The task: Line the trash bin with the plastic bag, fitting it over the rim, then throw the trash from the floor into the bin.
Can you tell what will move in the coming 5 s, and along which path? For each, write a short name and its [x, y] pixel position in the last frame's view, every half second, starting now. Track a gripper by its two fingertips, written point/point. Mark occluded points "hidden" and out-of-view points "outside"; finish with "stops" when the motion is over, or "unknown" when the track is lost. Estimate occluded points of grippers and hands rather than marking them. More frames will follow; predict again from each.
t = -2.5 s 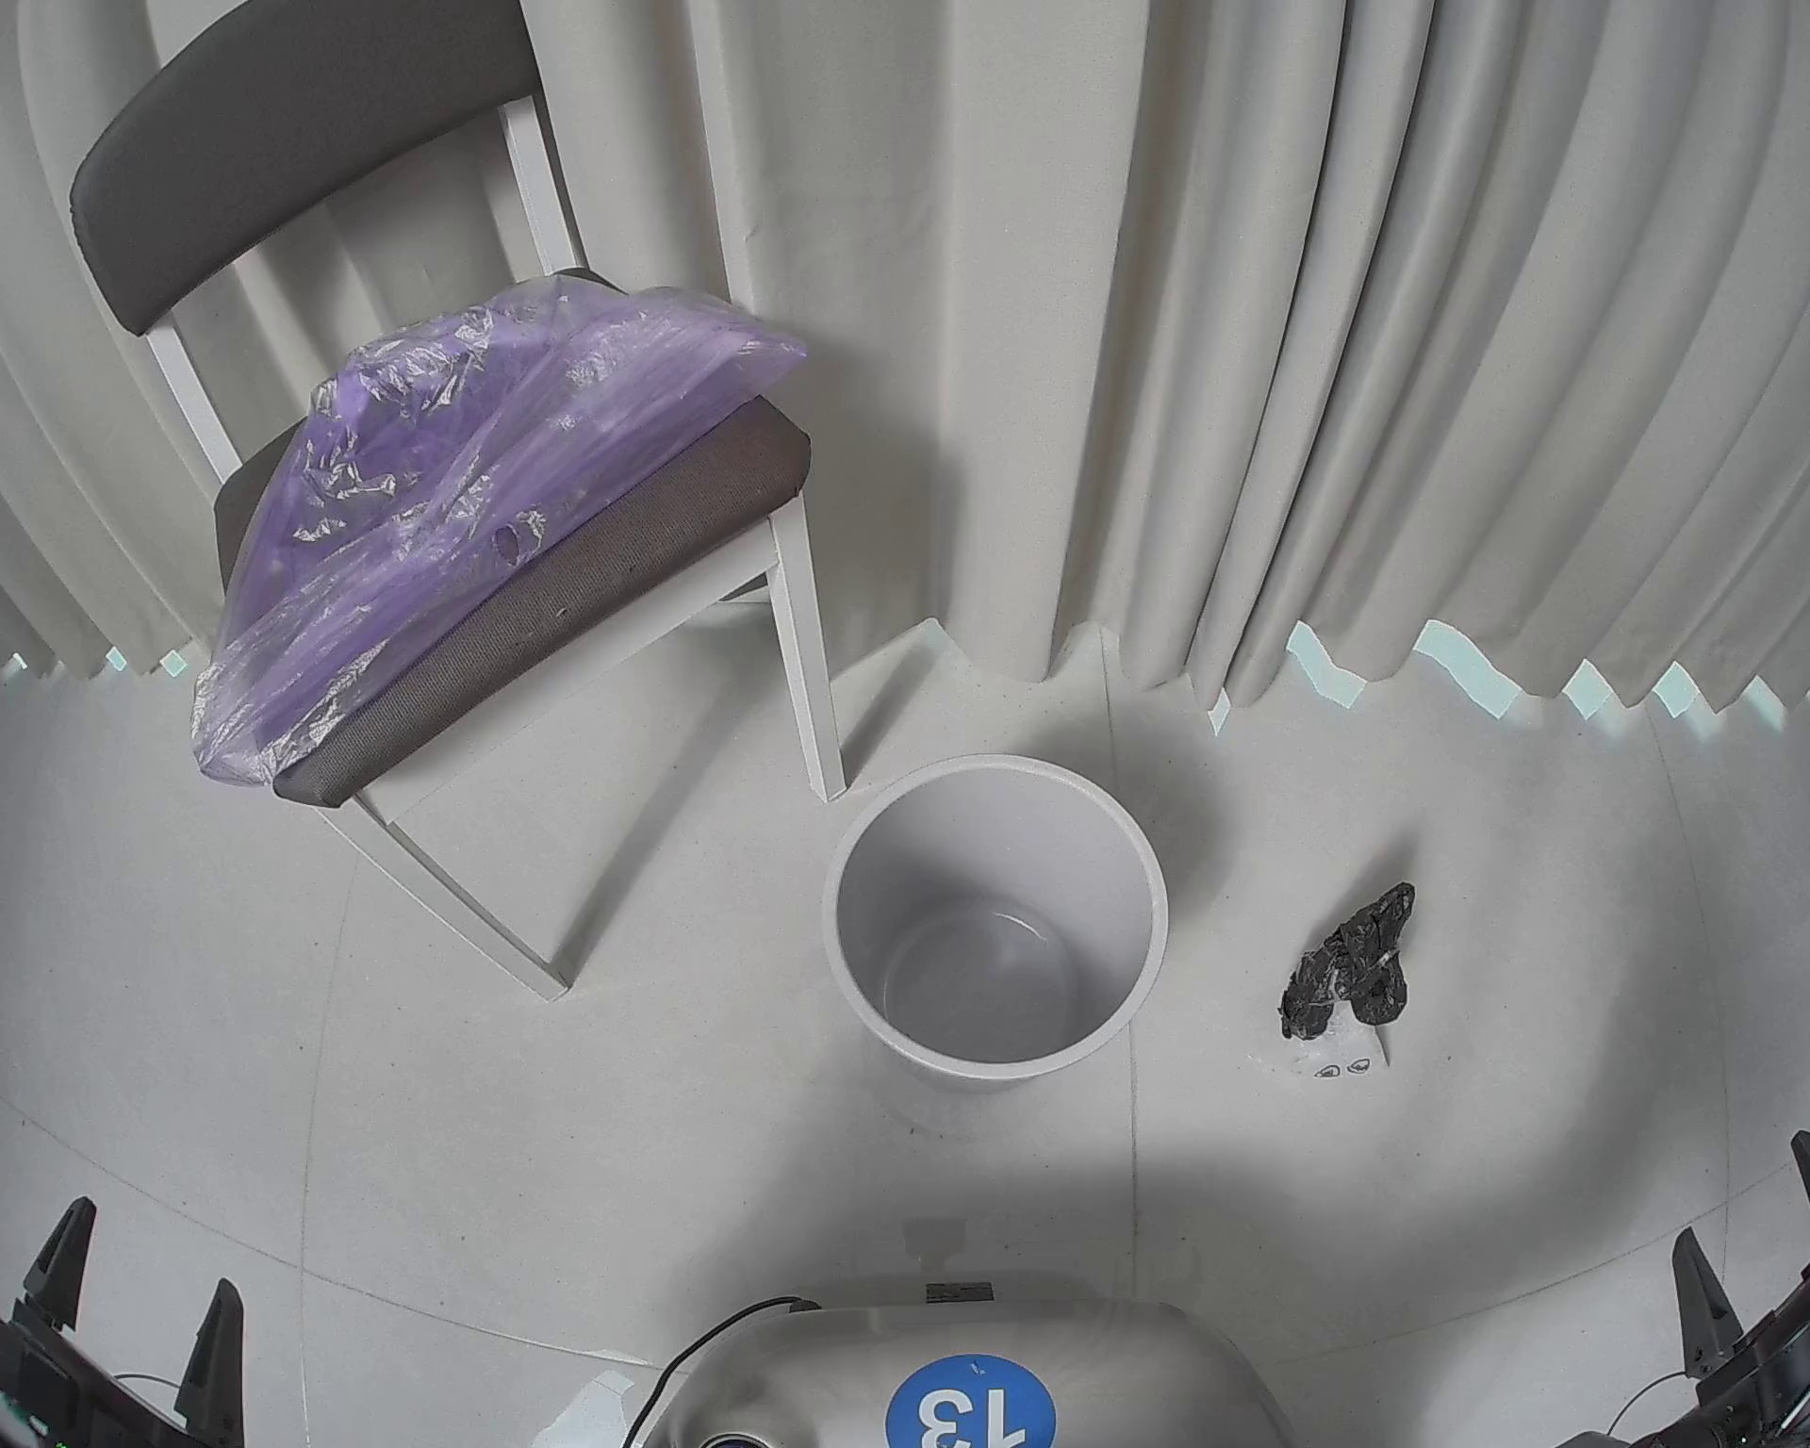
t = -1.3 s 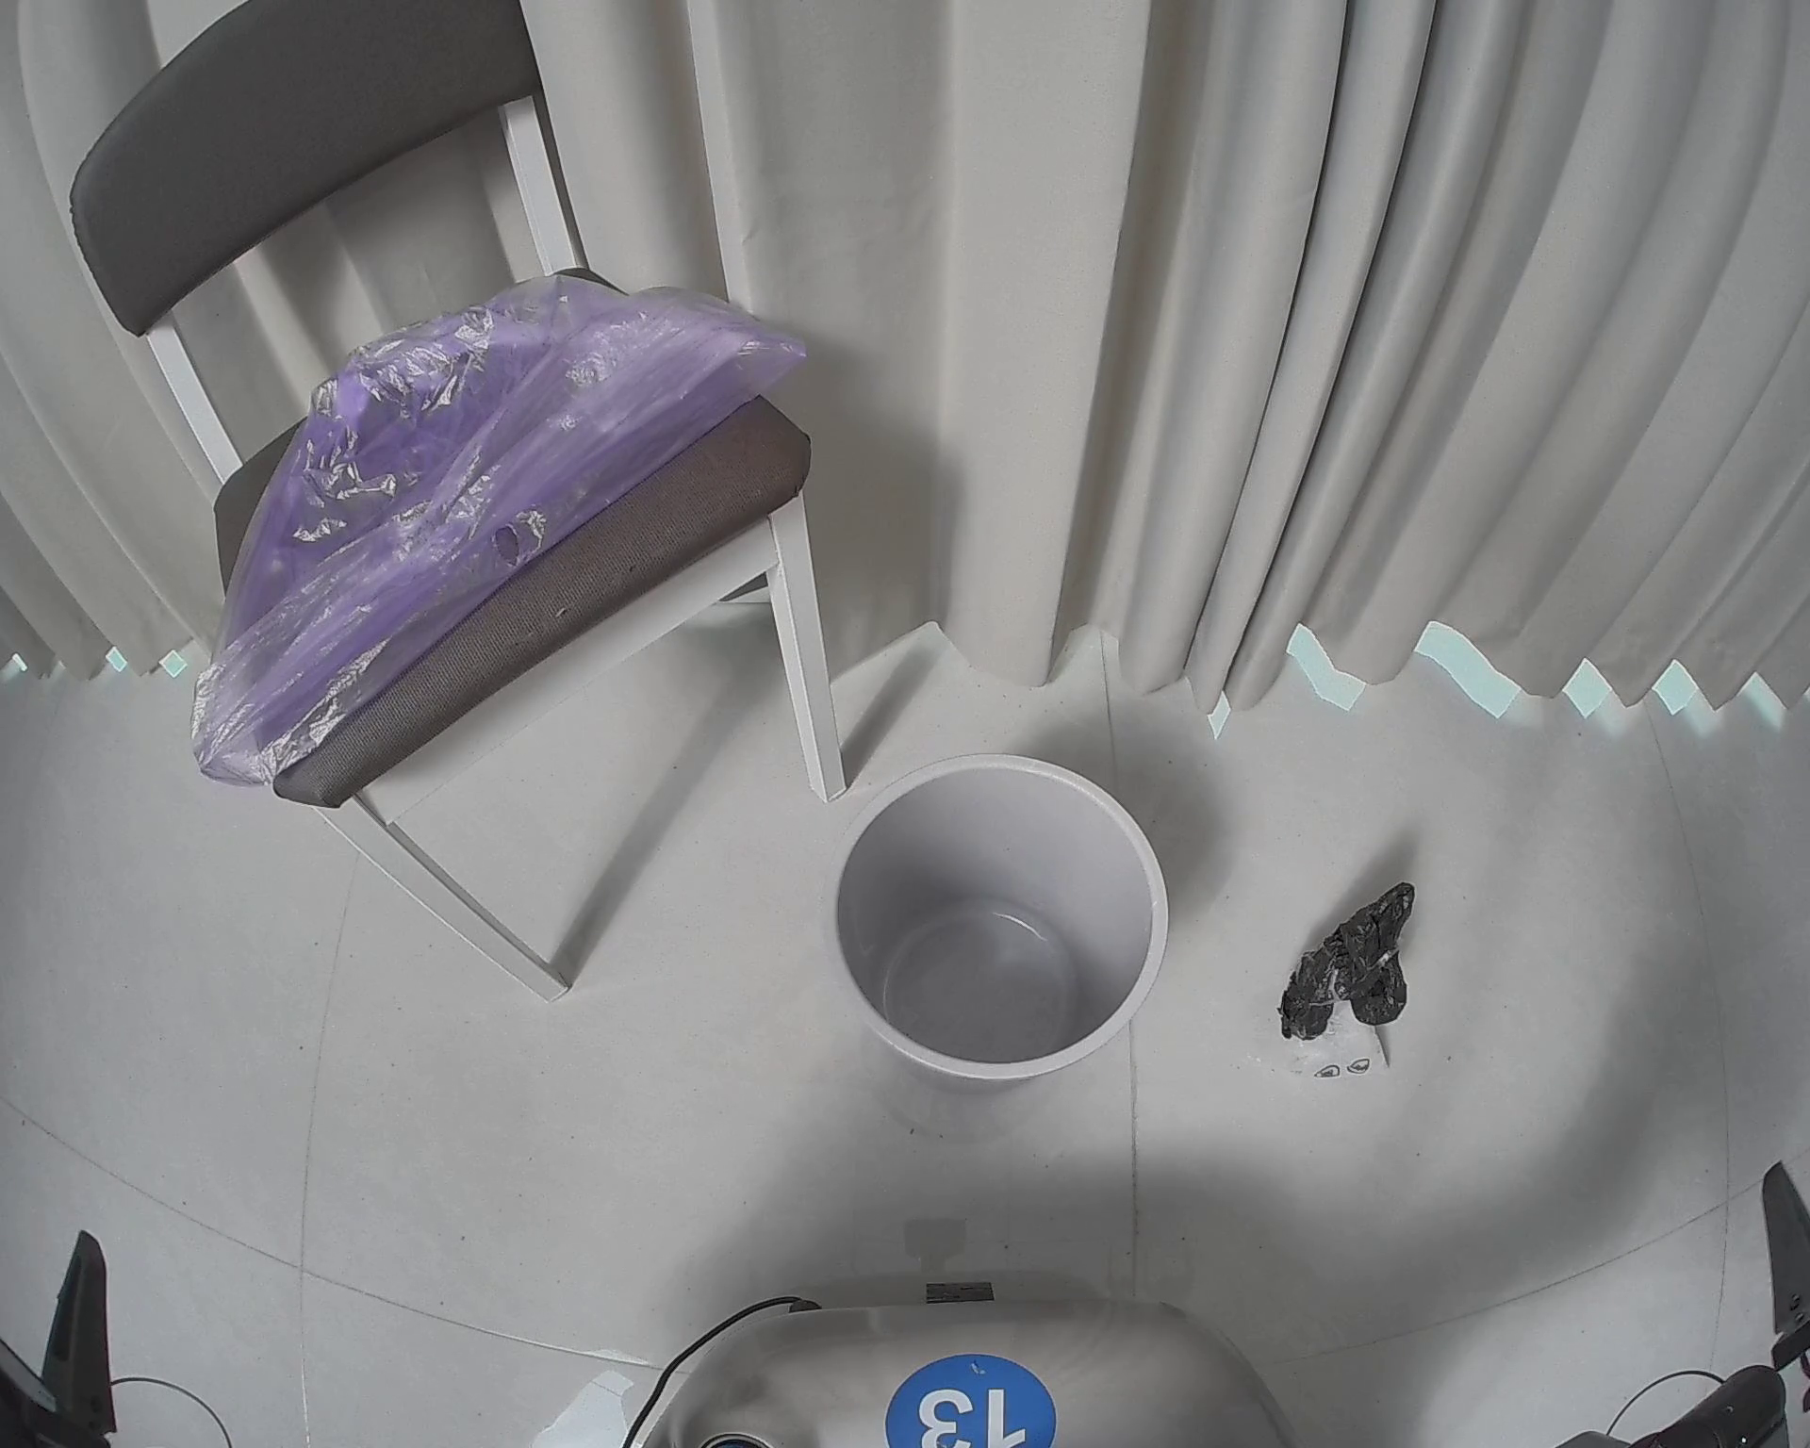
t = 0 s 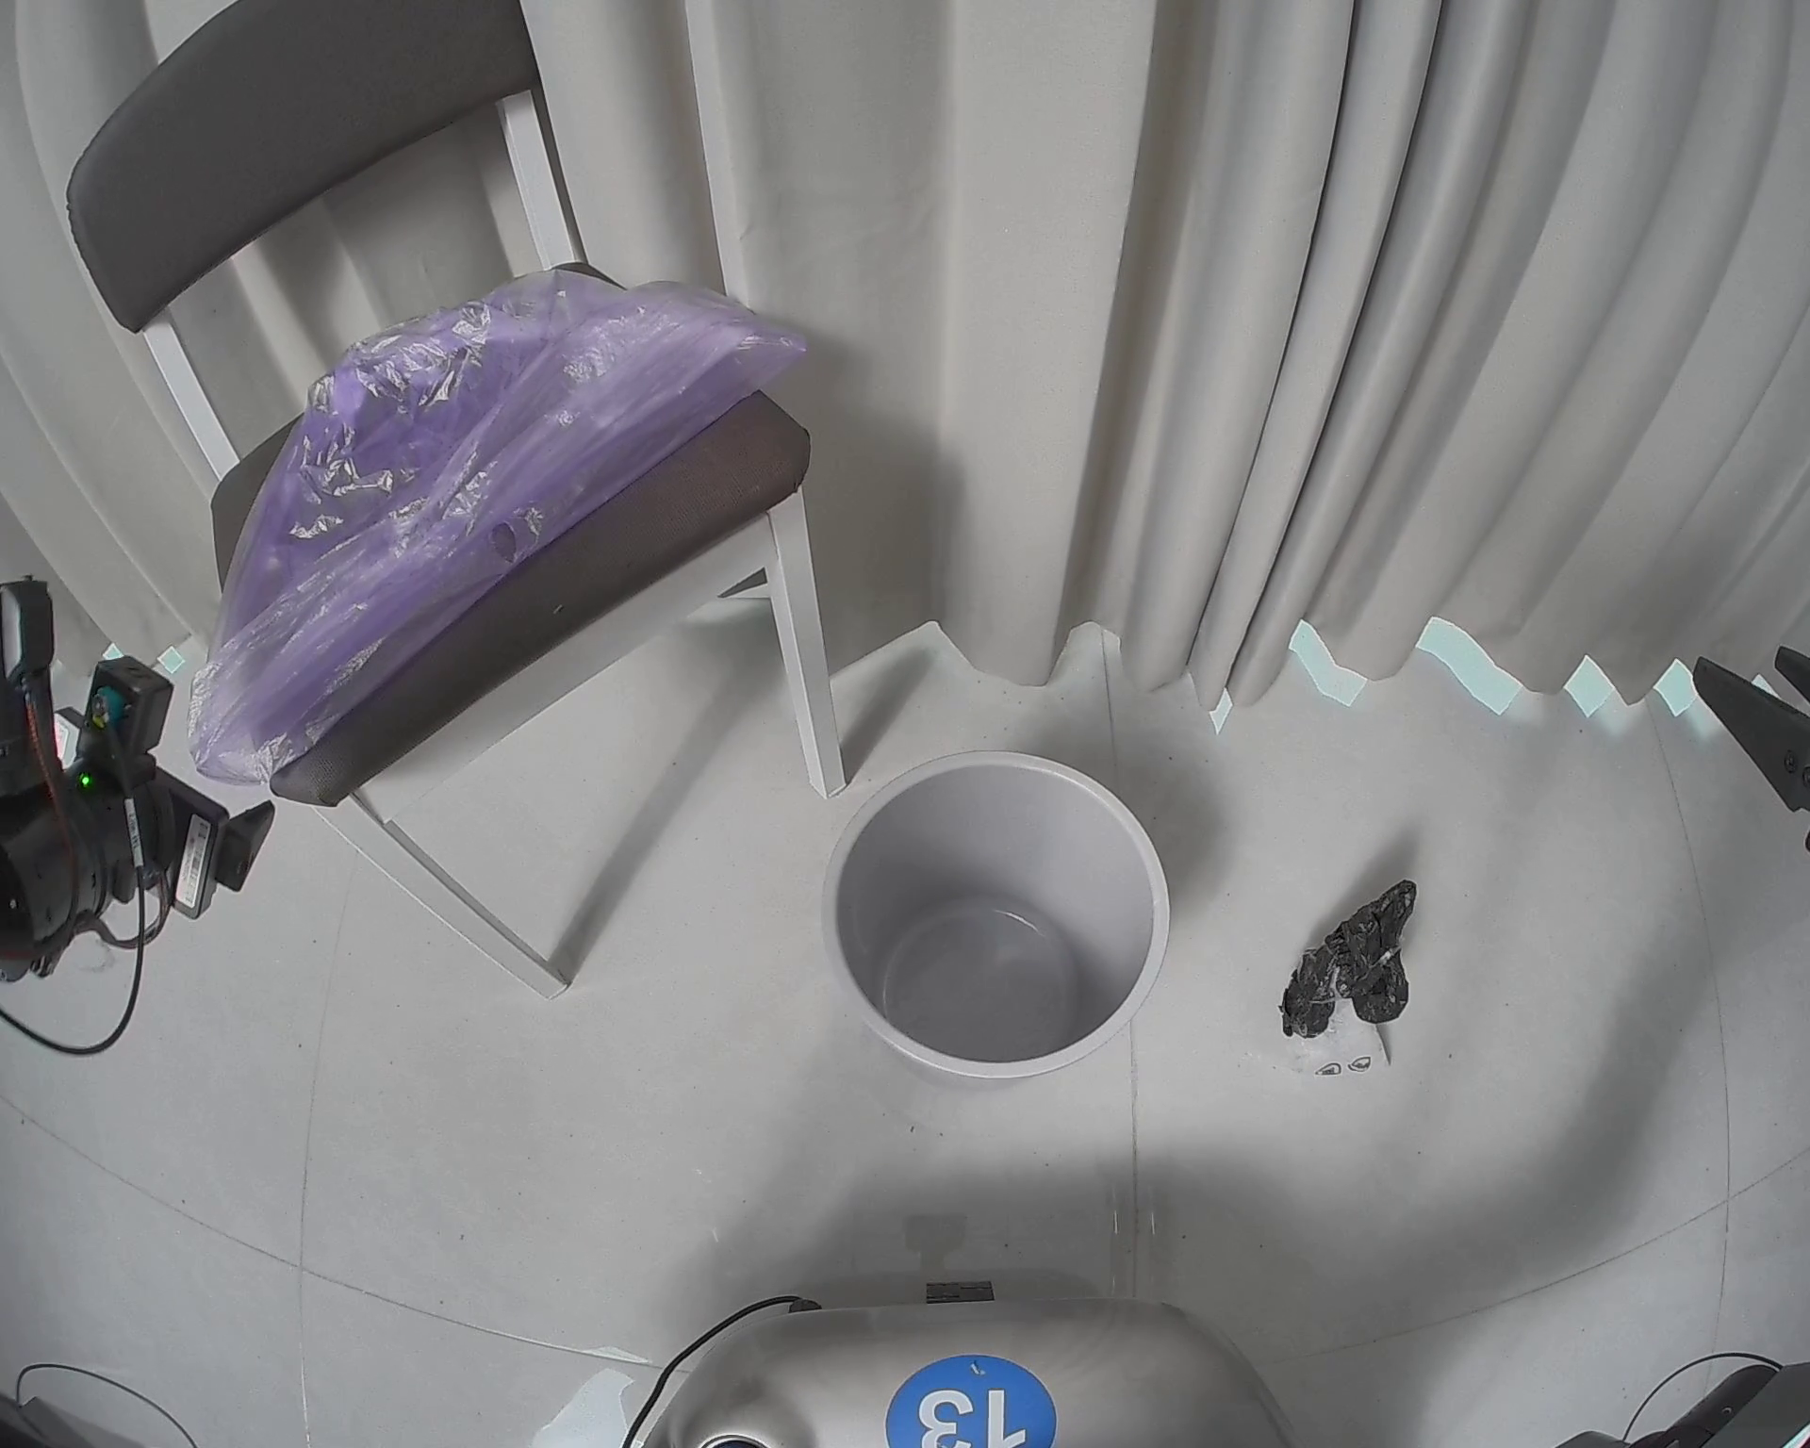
purple plastic bag: [461, 501] [461, 501] [461, 501] [461, 501] [461, 501] [455, 496] [458, 482] [474, 461] [496, 433] [518, 404] [543, 401]
robot's left gripper: [143, 730]/[270, 812] [149, 677]/[271, 753] [163, 649]/[279, 726] [171, 616]/[286, 690] [172, 612]/[287, 685] [226, 645]/[232, 648] [210, 576]/[216, 579] [234, 430]/[240, 434] [259, 197]/[267, 198] [323, 95]/[332, 95] [356, 99]/[365, 98]
robot's right gripper: [1707, 673]/[1783, 664] [1701, 663]/[1773, 656] [1703, 646]/[1776, 646] [1699, 636]/[1771, 640] [1695, 640]/[1766, 641] [1696, 641]/[1767, 642] [1698, 528]/[1767, 562] [1526, 563]/[1634, 591] [1378, 677]/[1513, 669] [1224, 784]/[1380, 745] [1023, 809]/[1196, 764]

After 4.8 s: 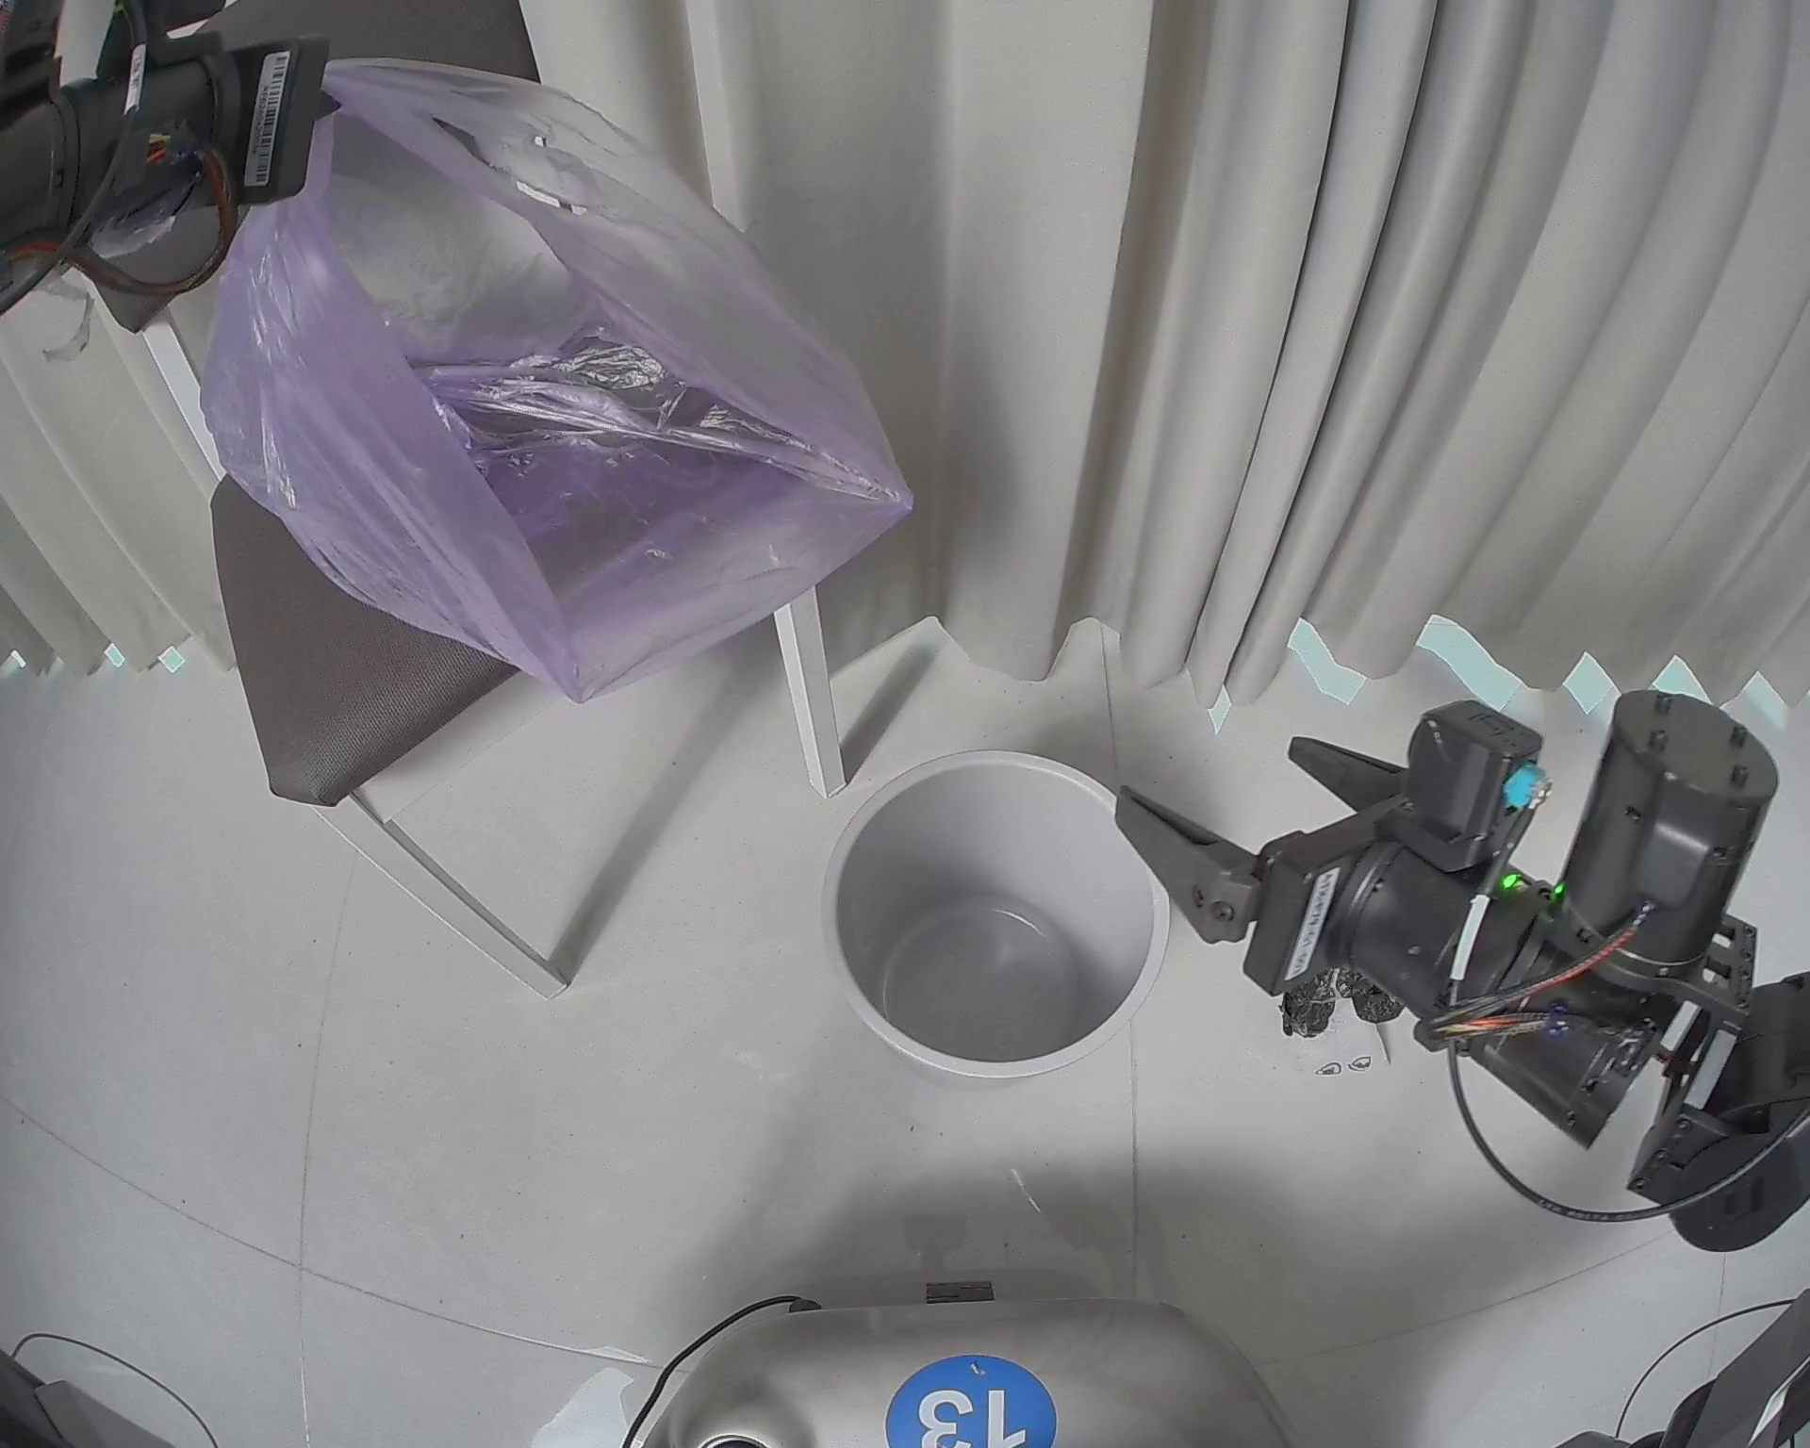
purple plastic bag: [532, 387] [560, 420] [589, 455] [614, 492] [613, 497] [609, 479] [592, 467] [581, 456] [580, 449] [588, 447] [612, 443]
robot's left gripper: [342, 104]/[351, 104] [384, 46]/[393, 45] outside outside stops
robot's right gripper: [1111, 810]/[1278, 763] [917, 740]/[1091, 722] [899, 694]/[1069, 696] [910, 708]/[1080, 710] [946, 747]/[1117, 738] [953, 738]/[1125, 729] [930, 691]/[1104, 689] [909, 698]/[1081, 695] [893, 695]/[1064, 693] [888, 689]/[1059, 688] [972, 697]/[980, 697]

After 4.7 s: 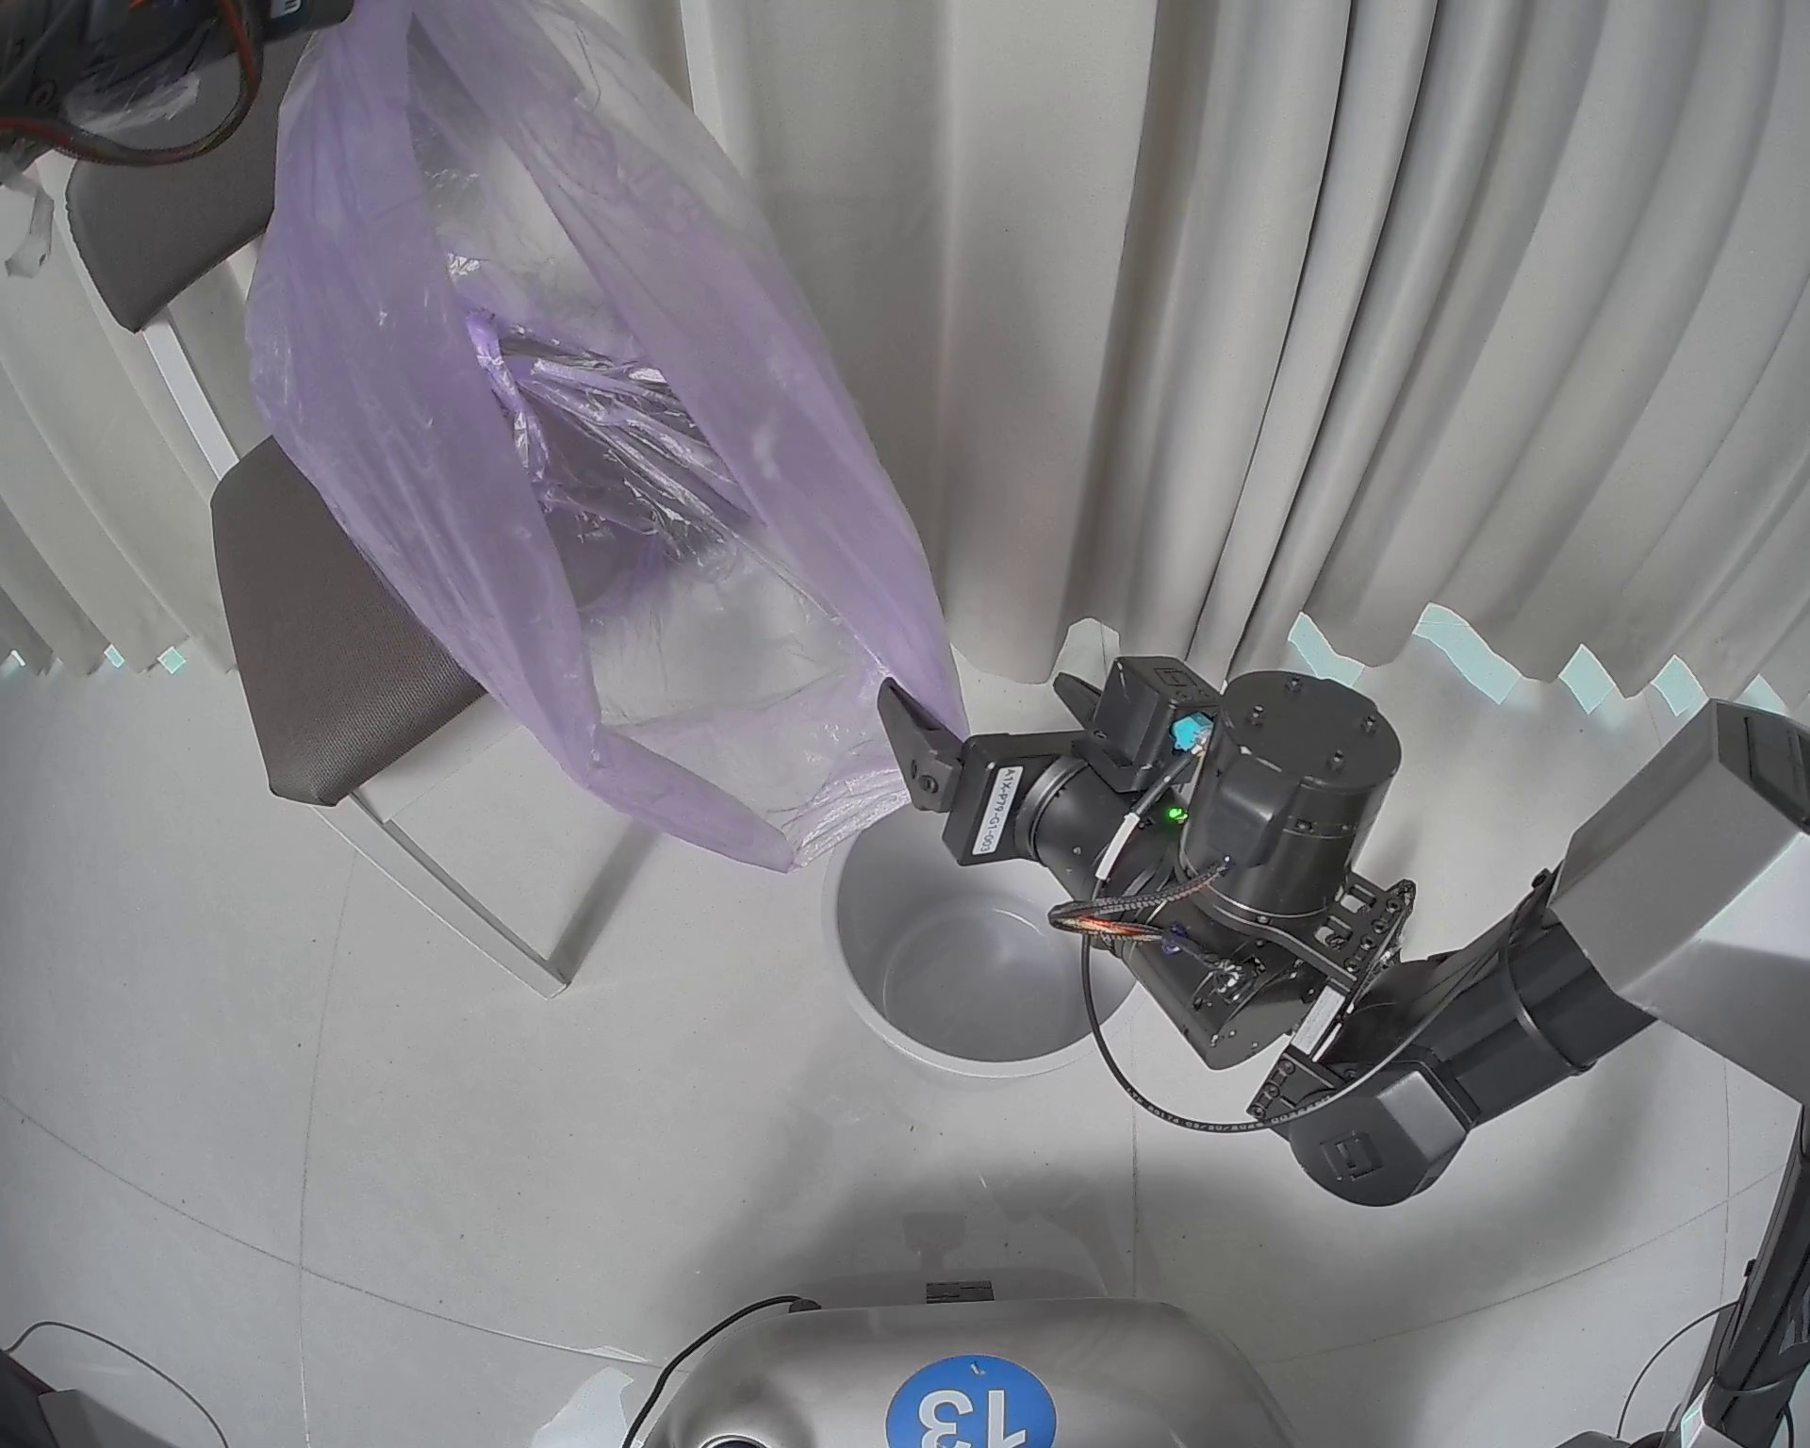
purple plastic bag: [591, 447] [626, 440] [724, 545] [857, 670] [995, 792] [1134, 885] [1134, 807] [1034, 850] [999, 931] [997, 925] [1005, 915]
robot's left gripper: outside outside [423, 204]/[433, 206] [452, 512]/[459, 519] [592, 670]/[601, 676] [1022, 723]/[1033, 726] [1054, 811]/[1063, 813] [949, 830]/[957, 831] [917, 881]/[924, 882] [919, 817]/[927, 817] [886, 804]/[893, 805]
robot's right gripper: [898, 690]/[1049, 689] [986, 702]/[994, 701] [1161, 697]/[1168, 696] [1397, 756]/[1404, 755] [1464, 881]/[1470, 878] [1290, 761]/[1297, 757] [1101, 627]/[1108, 626] [1016, 709]/[1023, 709] [1083, 851]/[1089, 851] [1136, 786]/[1142, 787] [1173, 775]/[1179, 775]

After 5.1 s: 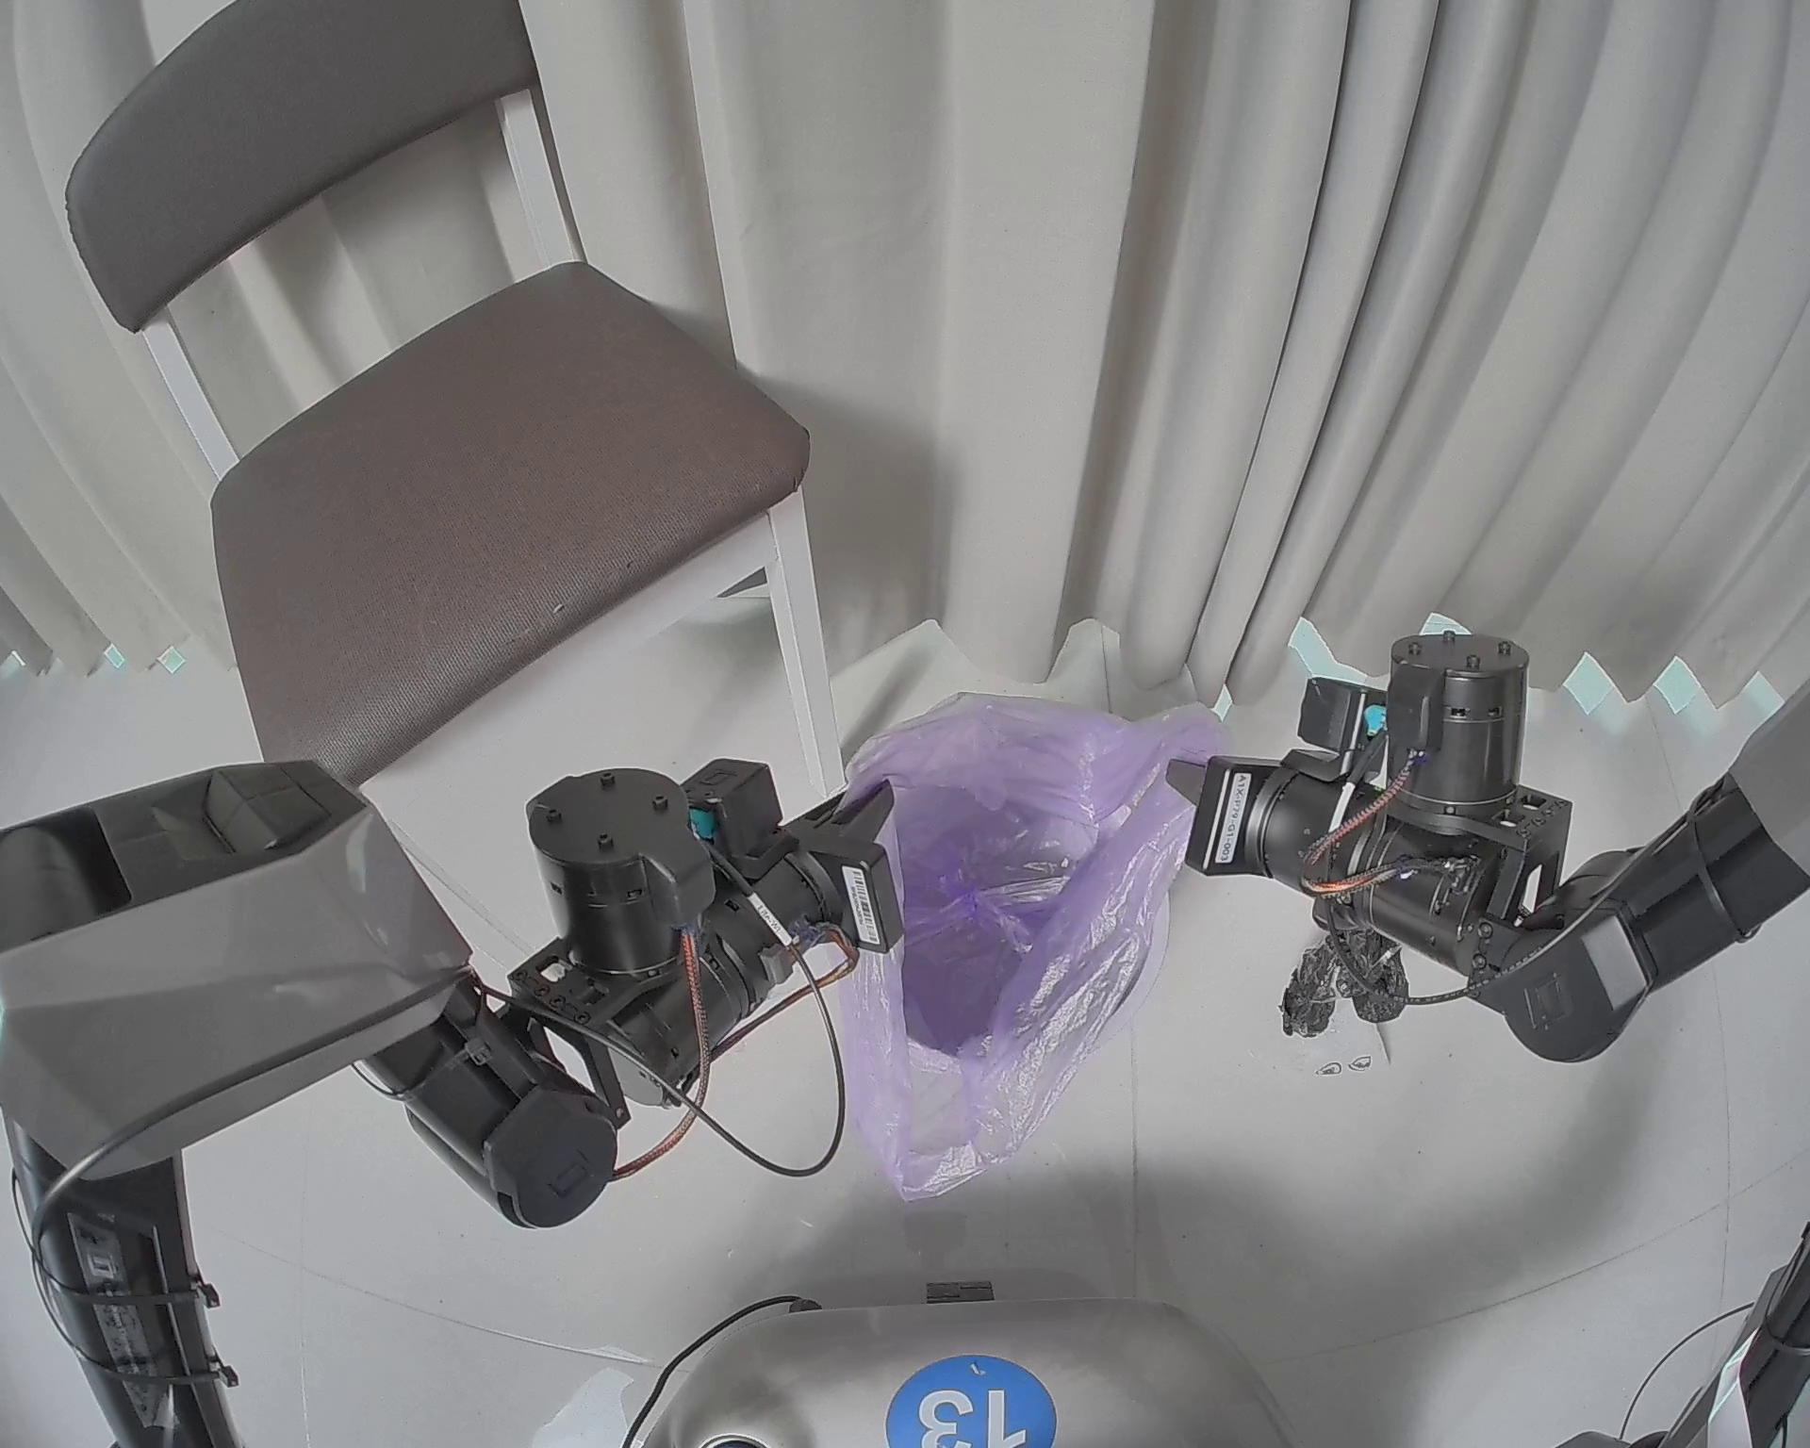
purple plastic bag: [1007, 914] [1010, 905] [1021, 874] [1029, 860] [1031, 879] [1032, 898] [1028, 901] [1024, 899] [1019, 906] stops
robot's left gripper: [881, 800]/[888, 801] [883, 778]/[890, 779] [857, 673]/[864, 671] [847, 746]/[854, 744] [857, 746]/[864, 746] [778, 768]/[784, 769] [791, 729]/[797, 729] [708, 734]/[849, 725] [621, 766]/[764, 800] [663, 708]/[801, 713] [705, 780]/[844, 803]
robot's right gripper: [1169, 779]/[1175, 779] [1173, 799]/[1180, 798] [1212, 744]/[1218, 744] [1260, 785]/[1266, 783] [1307, 849]/[1312, 846] [1312, 909]/[1316, 905] [1280, 928]/[1384, 853] [1315, 887]/[1420, 812] [1324, 851]/[1432, 774] [1301, 875]/[1409, 797] [1286, 894]/[1394, 815]

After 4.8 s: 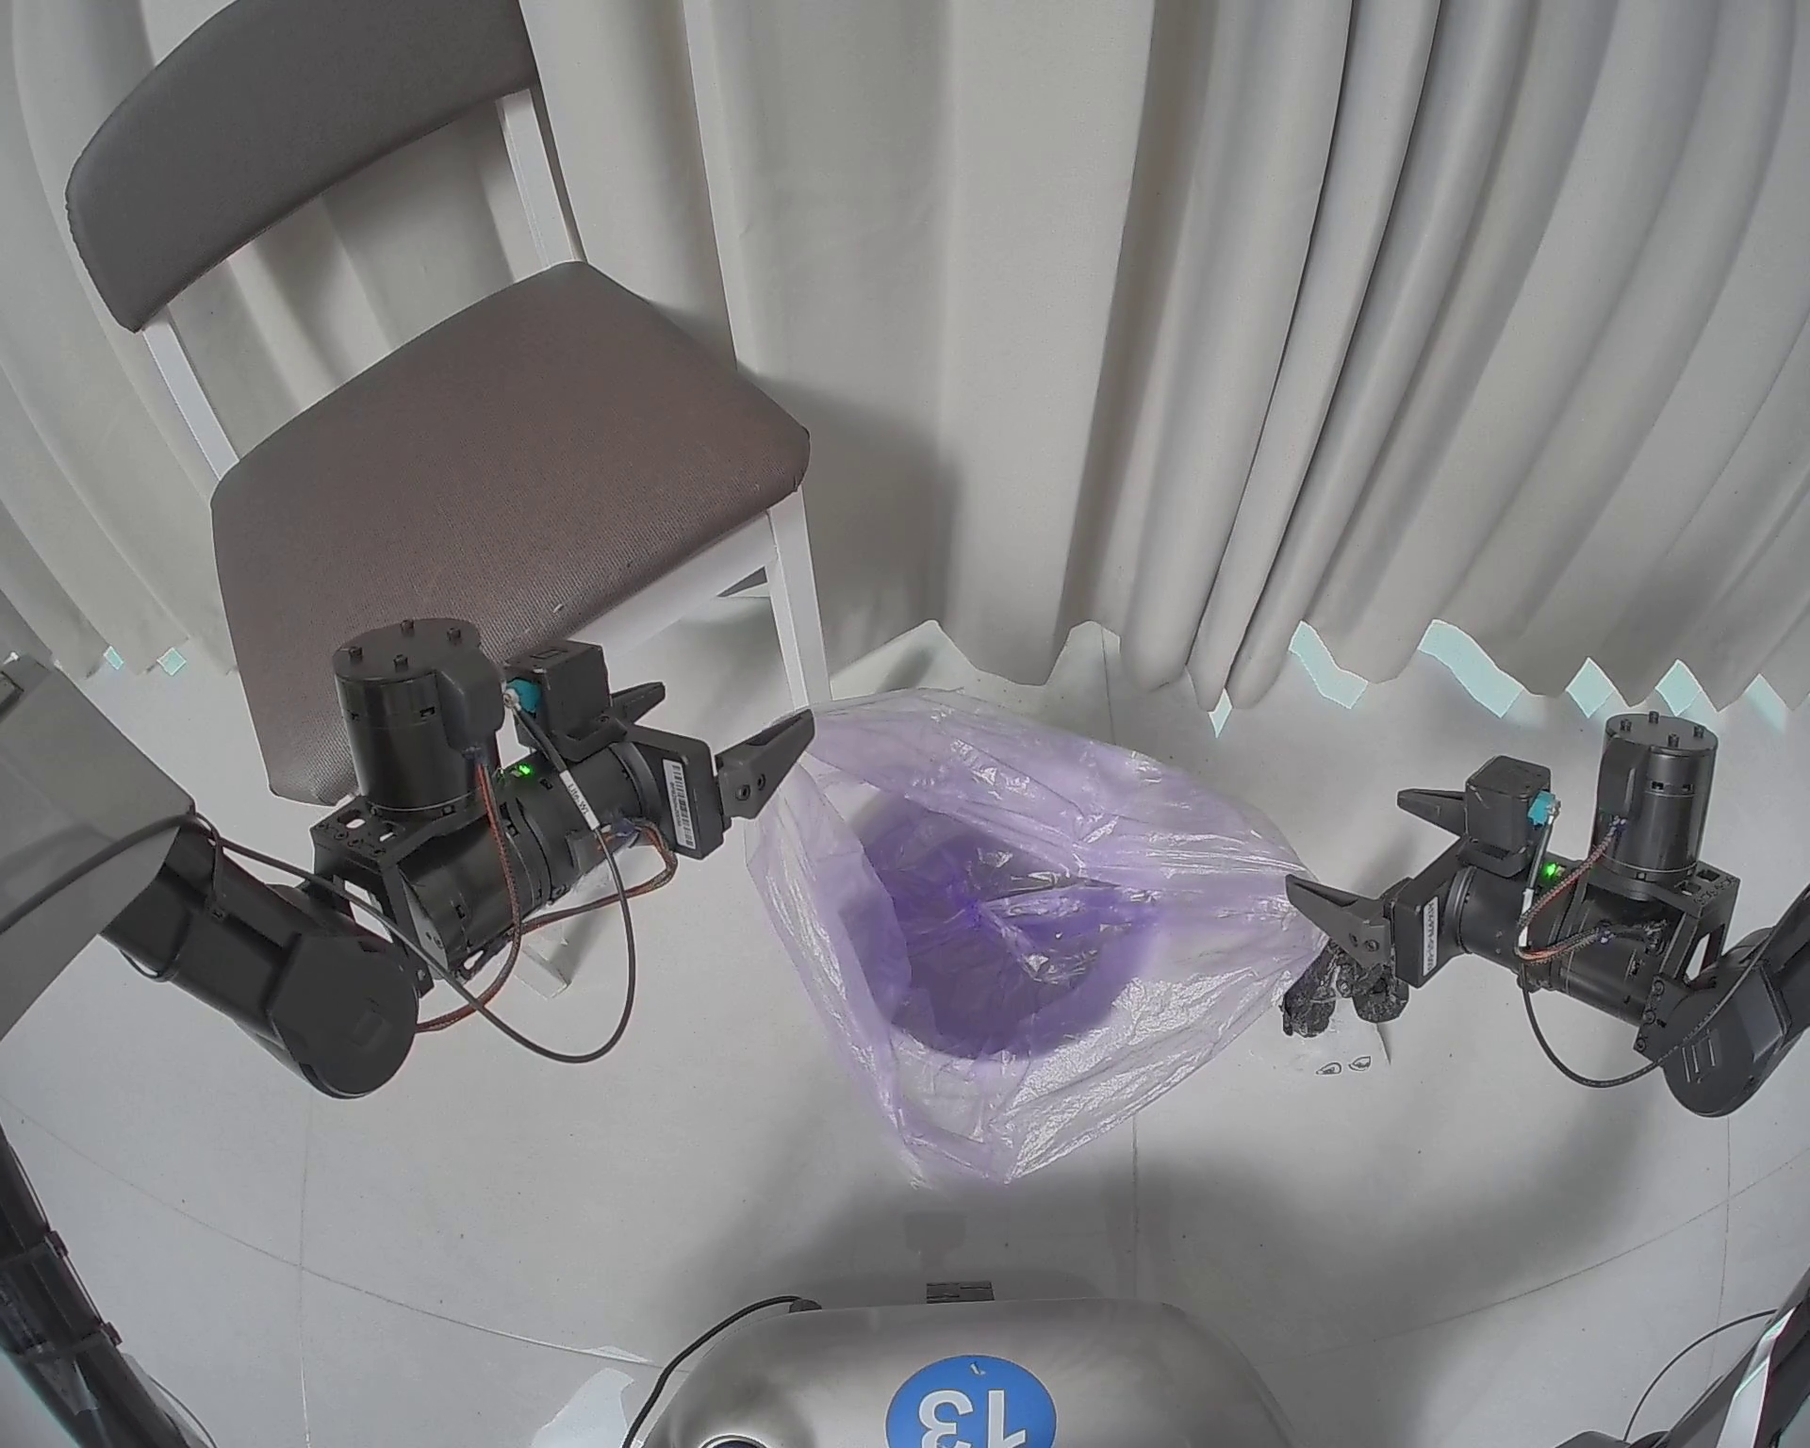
robot's left gripper: [674, 707]/[814, 742] [718, 803]/[872, 830] [714, 888]/[863, 944] [785, 908]/[803, 913] [709, 957]/[715, 959] [761, 928]/[767, 930] [780, 950]/[786, 952] [766, 925]/[772, 926] [765, 906]/[771, 907] [753, 902]/[777, 906] [669, 889]/[800, 939]
robot's right gripper: [1292, 888]/[1400, 809] [1274, 921]/[1384, 837] [1268, 962]/[1377, 869] [1264, 961]/[1373, 869] [1268, 941]/[1381, 853] [1261, 954]/[1372, 866] [1240, 981]/[1349, 896] [1223, 995]/[1331, 914] [1223, 1008]/[1329, 927] [1221, 1018]/[1327, 935] [1243, 1010]/[1351, 914]

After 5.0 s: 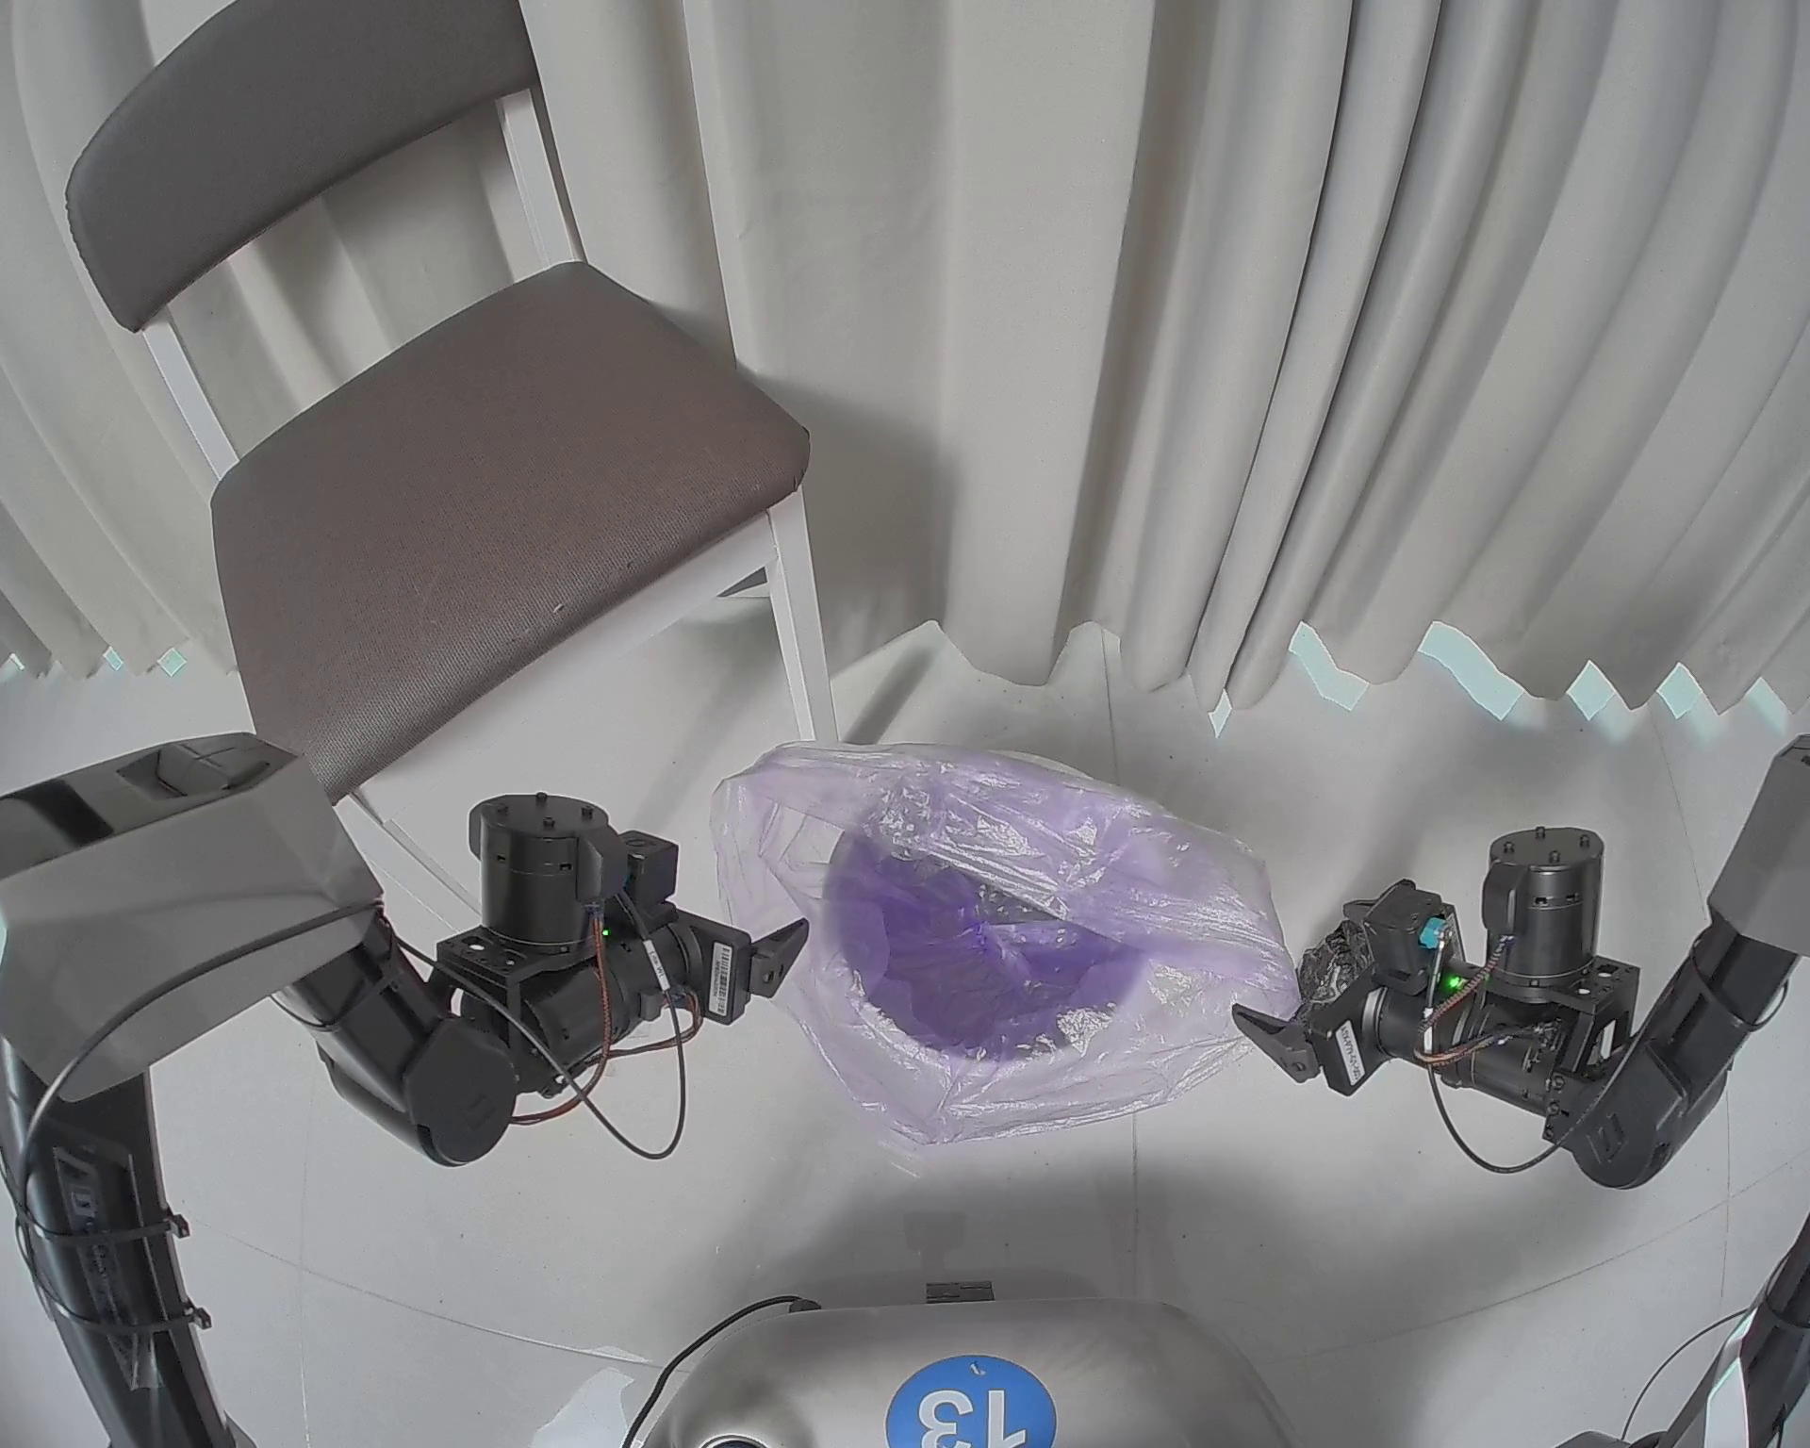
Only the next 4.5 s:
purple plastic bag: [1001, 933] [1001, 933] [1001, 933] [1001, 933] [1001, 933] [1001, 933] [1001, 933] [992, 931] [990, 910] [997, 894]
robot's left gripper: [669, 889]/[800, 939] [646, 853]/[781, 916] [631, 801]/[775, 867] [617, 765]/[765, 833] [632, 781]/[780, 858] [636, 793]/[783, 871] [633, 790]/[779, 873] [631, 792]/[776, 874] [622, 787]/[767, 867] [619, 782]/[763, 861]
robot's right gripper: [1243, 1010]/[1351, 914] [1279, 978]/[1393, 873] [1248, 850]/[1381, 759] [1122, 720]/[1267, 661] [1047, 915]/[1171, 810] [1124, 949]/[1232, 837] [1134, 964]/[1238, 851] [1185, 879]/[1190, 874] [1178, 766]/[1184, 763] [1196, 723]/[1201, 722]

